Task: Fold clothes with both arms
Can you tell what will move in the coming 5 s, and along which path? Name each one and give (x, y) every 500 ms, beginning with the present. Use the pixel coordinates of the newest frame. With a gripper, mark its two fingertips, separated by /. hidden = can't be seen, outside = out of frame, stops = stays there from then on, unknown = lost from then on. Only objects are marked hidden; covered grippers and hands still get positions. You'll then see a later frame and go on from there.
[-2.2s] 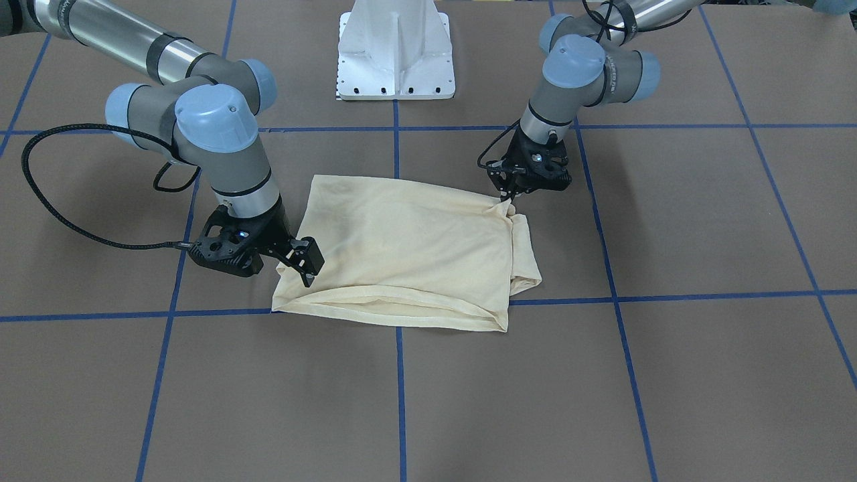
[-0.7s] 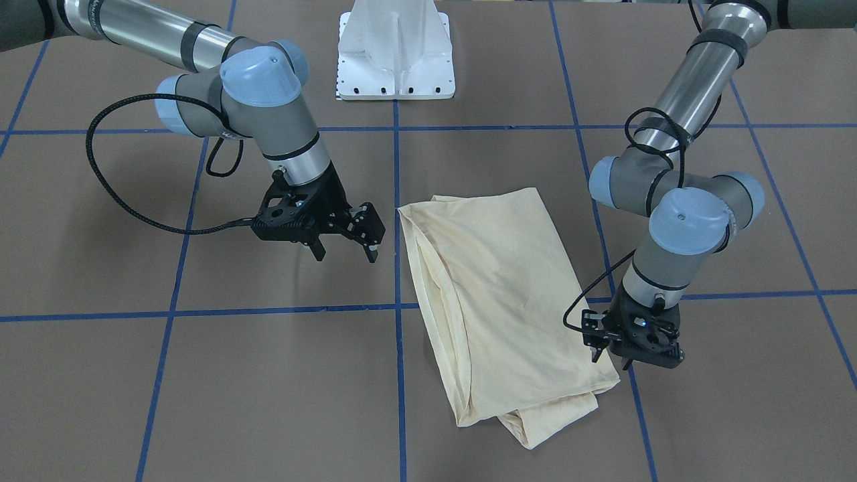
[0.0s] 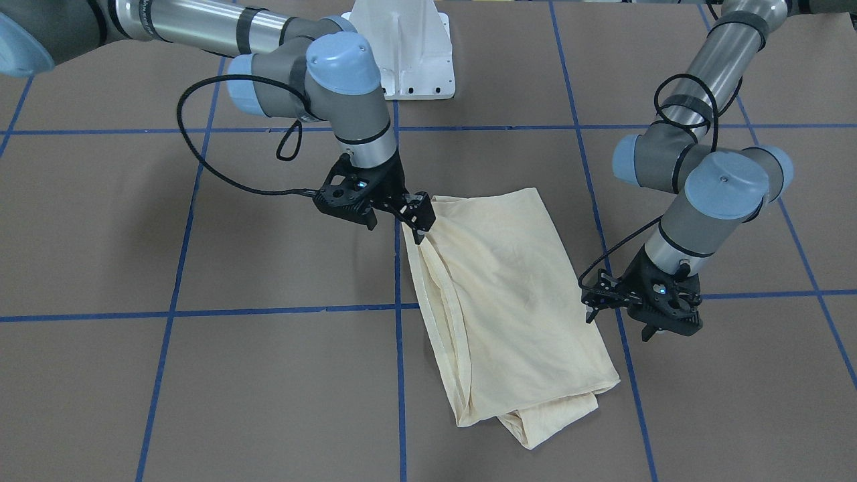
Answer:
cream shirt: (503, 311) (503, 311) (503, 311) (503, 311) (505, 309) (506, 308) (490, 292) (470, 274) (453, 257) stops
robot's left gripper: (642, 336)/(590, 319) (643, 332)/(592, 315) (643, 332)/(592, 315) (645, 330)/(594, 313) (645, 329)/(594, 312) (644, 327)/(593, 310) (613, 286)/(566, 270) (543, 192)/(503, 179) (497, 145)/(463, 141) (483, 144)/(468, 144) (482, 145)/(467, 146)
robot's right gripper: (433, 241)/(393, 224) (447, 234)/(418, 214) (442, 228)/(419, 210) (436, 226)/(415, 209) (429, 219)/(425, 215) (435, 214)/(433, 213) (410, 204)/(408, 202) (384, 178)/(382, 176) (381, 163)/(379, 162) stops

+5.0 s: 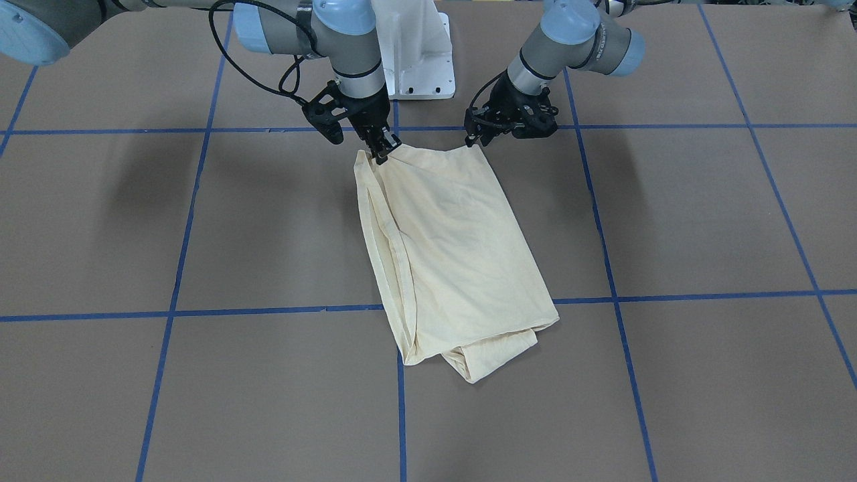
cream shirt: (453, 257) (453, 257) (453, 257) (453, 257) (441, 242) (430, 226) (420, 210) (413, 203) (419, 230) (422, 238) (424, 245)
robot's left gripper: (481, 145)/(467, 146) (478, 144)/(463, 145) (478, 146)/(462, 147) (480, 151)/(463, 152) (468, 153)/(466, 153) (458, 132)/(457, 132) (446, 87)/(445, 87) (447, 127)/(446, 127) (476, 197)/(475, 197) (494, 243)/(492, 243) (505, 257)/(498, 257)
robot's right gripper: (380, 163)/(378, 161) (380, 163)/(378, 161) (380, 163)/(378, 161) (380, 163)/(378, 161) (380, 162)/(378, 161) (369, 127)/(367, 126) (359, 90)/(357, 88) (362, 128)/(360, 127) (381, 193)/(379, 192) (384, 248)/(381, 246) (379, 274)/(360, 263)

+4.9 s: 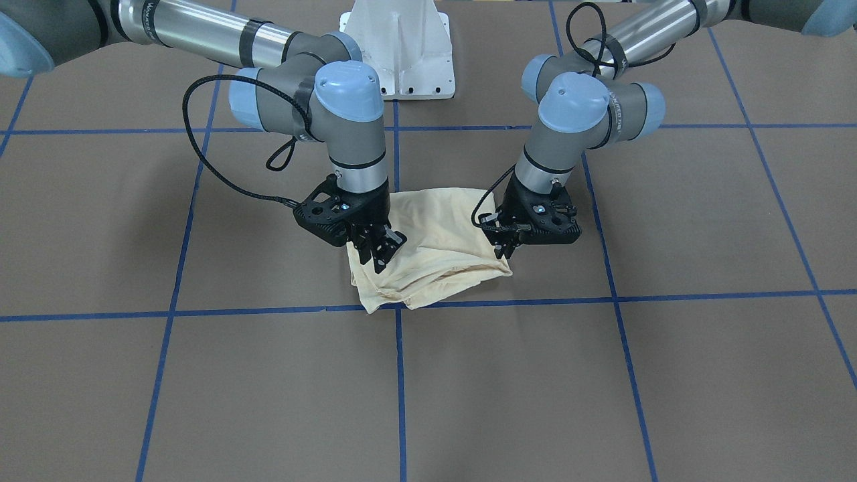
robot's left gripper: (503, 257)/(500, 257) (528, 247)/(499, 242) (623, 235)/(574, 217) (791, 237)/(732, 212) outside/(841, 183) outside outside outside/(854, 131) outside stops
robot's right gripper: (378, 270)/(367, 263) (373, 279)/(332, 257) (276, 256)/(230, 241) (93, 225)/(37, 223) outside outside outside stops

